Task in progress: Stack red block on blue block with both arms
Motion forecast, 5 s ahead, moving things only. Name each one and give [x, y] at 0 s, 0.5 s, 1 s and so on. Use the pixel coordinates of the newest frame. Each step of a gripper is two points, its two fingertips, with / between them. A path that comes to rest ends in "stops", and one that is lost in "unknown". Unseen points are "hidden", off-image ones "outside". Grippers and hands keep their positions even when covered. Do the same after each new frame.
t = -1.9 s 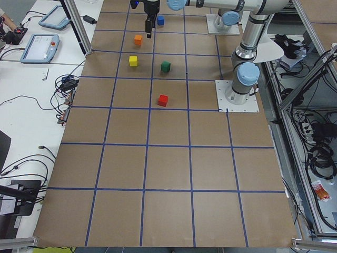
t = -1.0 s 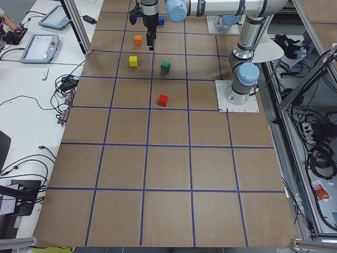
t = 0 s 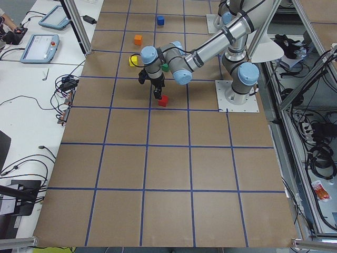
red block: [163, 101] [160, 92] [156, 83] [152, 74] [156, 56] [156, 50] [153, 51] stops
robot's left gripper: [161, 98]/[164, 87] [161, 106]/[164, 96] [159, 102]/[161, 95] [152, 77]/[154, 71] [157, 53]/[159, 48] [156, 53]/[157, 47] [151, 50]/[153, 40] [149, 48]/[151, 38] [155, 45]/[159, 34] [153, 39]/[157, 28] [153, 39]/[157, 28]
robot's right gripper: outside outside outside outside outside outside outside outside [164, 7]/[165, 1] [151, 26]/[153, 19] [150, 39]/[151, 33]

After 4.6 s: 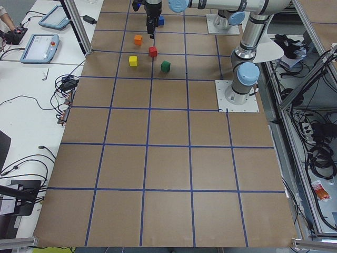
red block: [153, 52] [153, 52] [153, 52] [153, 52] [152, 52] hidden hidden hidden hidden hidden [160, 14]
robot's right gripper: [150, 30]/[152, 23] [149, 42]/[150, 36] [152, 49]/[153, 42] [154, 52]/[154, 45] [155, 53]/[155, 46] [154, 51]/[154, 47] [151, 45]/[151, 40] [152, 22]/[153, 17] [160, 12]/[160, 7] stops

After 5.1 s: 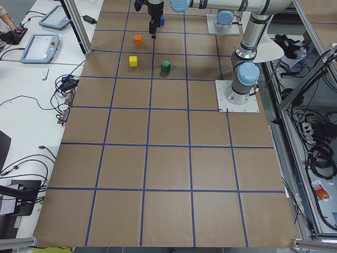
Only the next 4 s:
robot's right gripper: [162, 12]/[161, 8] [163, 13]/[162, 10] [163, 14]/[162, 10] [163, 14]/[162, 10] [163, 14]/[162, 10] [163, 14]/[162, 10] [163, 12]/[161, 6] outside outside

